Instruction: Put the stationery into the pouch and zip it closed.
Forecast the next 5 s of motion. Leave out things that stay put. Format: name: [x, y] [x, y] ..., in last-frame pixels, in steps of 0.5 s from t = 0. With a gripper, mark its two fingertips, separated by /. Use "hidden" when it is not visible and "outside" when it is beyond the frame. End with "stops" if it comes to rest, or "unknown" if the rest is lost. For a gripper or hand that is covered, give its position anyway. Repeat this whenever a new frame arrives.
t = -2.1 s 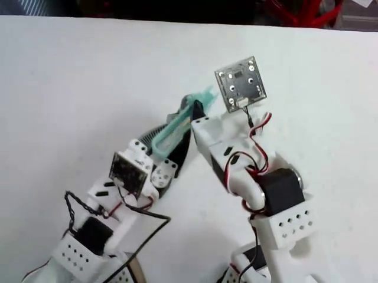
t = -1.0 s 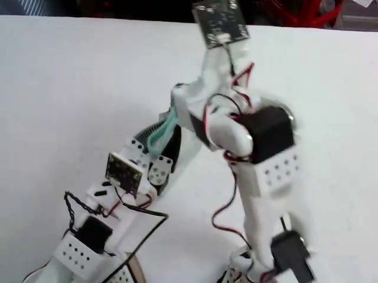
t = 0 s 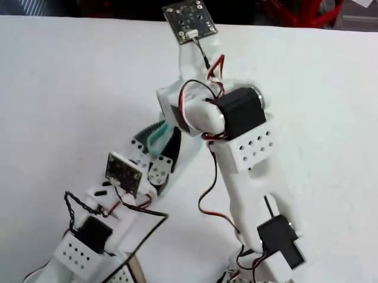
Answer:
right gripper: [175, 105]/[185, 101] [174, 104]/[178, 102] [170, 100]/[174, 98] [170, 105]/[175, 102] [169, 101]/[174, 99] [167, 102]/[172, 99] [168, 105]/[172, 102] [167, 100]/[172, 97] [166, 95]/[171, 92] [168, 97]/[173, 94] [171, 100]/[176, 97]

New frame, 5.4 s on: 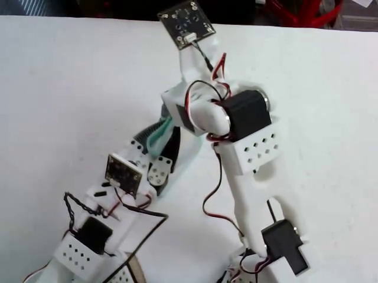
left gripper: [175, 118]/[180, 122] [181, 119]/[187, 124] [182, 119]/[188, 124] [182, 119]/[188, 124] [181, 119]/[187, 124] [182, 119]/[188, 124] [182, 119]/[188, 124] [181, 119]/[187, 124] stops
right gripper: [173, 102]/[178, 99] [159, 108]/[165, 103] [160, 108]/[171, 100] [159, 123]/[178, 97] [156, 129]/[180, 96] [159, 127]/[182, 97] [163, 125]/[184, 98] [162, 123]/[185, 99] [154, 120]/[176, 96] [164, 101]/[191, 77] [161, 111]/[183, 90]

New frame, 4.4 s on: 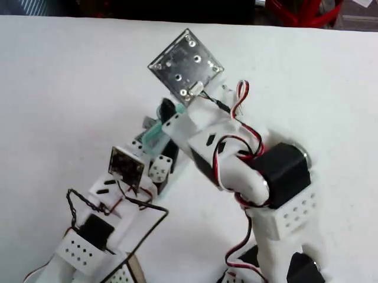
translucent pouch with mint zipper: [176, 139] [176, 140] [175, 140] [176, 139] [175, 140] [173, 139] [171, 140] [169, 142] stops
left gripper: [178, 118]/[184, 122] [179, 118]/[185, 122] [180, 118]/[185, 123] [180, 118]/[186, 123] [179, 118]/[185, 123] [175, 118]/[180, 123] [166, 123]/[172, 127] [155, 130]/[161, 134] [152, 131]/[159, 136] stops
right gripper: [164, 98]/[192, 75] [162, 109]/[185, 87] [159, 117]/[177, 98] [162, 114]/[171, 105] [155, 123]/[160, 118] [143, 132]/[148, 128] [142, 131]/[146, 127] [147, 127]/[151, 123] [142, 138]/[146, 134] stops

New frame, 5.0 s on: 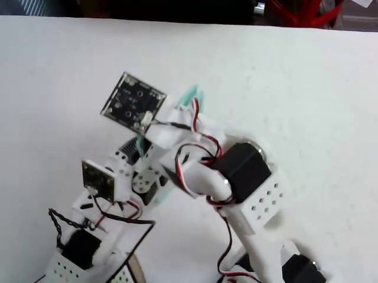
translucent pouch with mint zipper: [169, 142] [179, 136] [180, 135] [181, 135] [181, 135] [163, 123] [156, 113] [169, 111] [188, 124] [188, 140] [188, 157]
left gripper: [152, 131]/[158, 136] [164, 133]/[184, 142] [166, 134]/[185, 142] [166, 135]/[186, 141] [166, 135]/[186, 140] [146, 125]/[168, 133] [146, 114]/[165, 124] [174, 105]/[186, 115] [208, 96]/[214, 105] [175, 105]/[182, 108] [142, 114]/[150, 112]
right gripper: [141, 139]/[145, 134] [172, 106]/[177, 102] [169, 114]/[174, 109] [163, 122]/[169, 116] [189, 115]/[219, 90] [243, 116]/[265, 101] [266, 133]/[272, 133] [269, 150]/[274, 149] [278, 155]/[282, 155] stops

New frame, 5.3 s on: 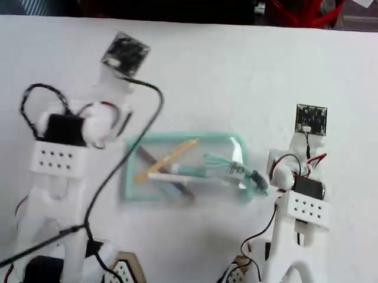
translucent pouch with mint zipper: [188, 167] [192, 167] [206, 167] [211, 167] [211, 167] [210, 154] [209, 147] [209, 142] [210, 138] stops
left gripper: [122, 119]/[131, 114] [114, 156]/[121, 145] [143, 149]/[152, 137] [118, 109]/[126, 99] [113, 126]/[119, 121] [123, 136]/[128, 134] [125, 137]/[131, 135] [117, 127]/[122, 126] [108, 117]/[113, 117] [51, 102]/[55, 102] [7, 179]/[8, 180]
right gripper: [278, 157]/[282, 157] [278, 157]/[282, 157] [274, 160]/[278, 159] [251, 174]/[255, 172] [225, 184]/[229, 180] [221, 174]/[225, 171] [209, 180]/[214, 177] [224, 154]/[229, 151] [240, 129]/[245, 126] [290, 112]/[295, 112] [309, 189]/[315, 188]

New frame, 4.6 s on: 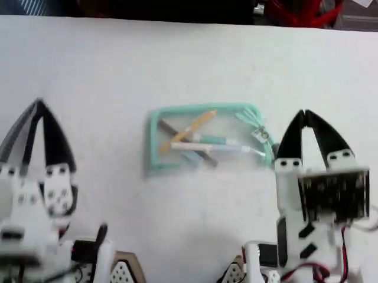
left gripper: [37, 99]/[41, 99] [0, 199]/[0, 200] outside [82, 111]/[86, 111] [98, 136]/[102, 136] [101, 161]/[106, 161] [99, 175]/[104, 175] [104, 190]/[109, 190] stops
right gripper: [302, 110]/[307, 110] [311, 209]/[317, 208] [296, 196]/[302, 195] [246, 120]/[251, 119] [254, 133]/[258, 133] [279, 157]/[284, 156] [269, 179]/[274, 178] [257, 194]/[261, 193] stops

